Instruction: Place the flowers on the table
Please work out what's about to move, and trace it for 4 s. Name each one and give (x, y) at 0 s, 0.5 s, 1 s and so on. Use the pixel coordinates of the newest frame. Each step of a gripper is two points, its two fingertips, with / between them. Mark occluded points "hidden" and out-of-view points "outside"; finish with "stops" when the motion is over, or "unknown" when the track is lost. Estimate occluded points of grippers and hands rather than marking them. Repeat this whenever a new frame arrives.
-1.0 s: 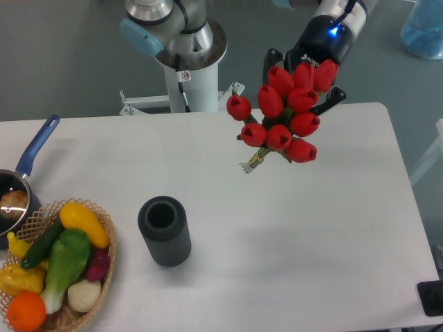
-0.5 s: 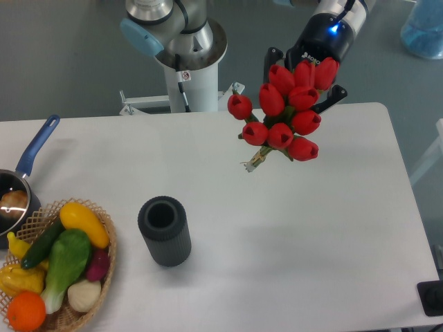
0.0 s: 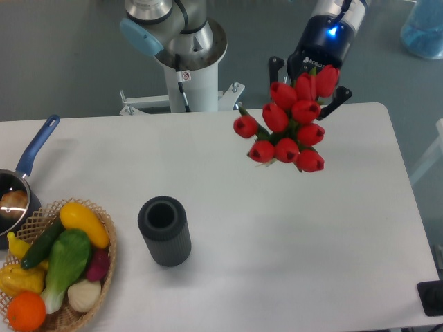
red tulip bouquet: (289, 121) (306, 154) (284, 189) (269, 210) (262, 221) (255, 232) stops
gripper: (294, 137)/(273, 128) (322, 155)/(302, 152) (297, 187)/(279, 183) (281, 204)/(265, 200) (273, 215)/(258, 211) (268, 220)/(253, 215) (267, 222)/(251, 217) (288, 218)/(250, 208) (312, 194)/(270, 187)

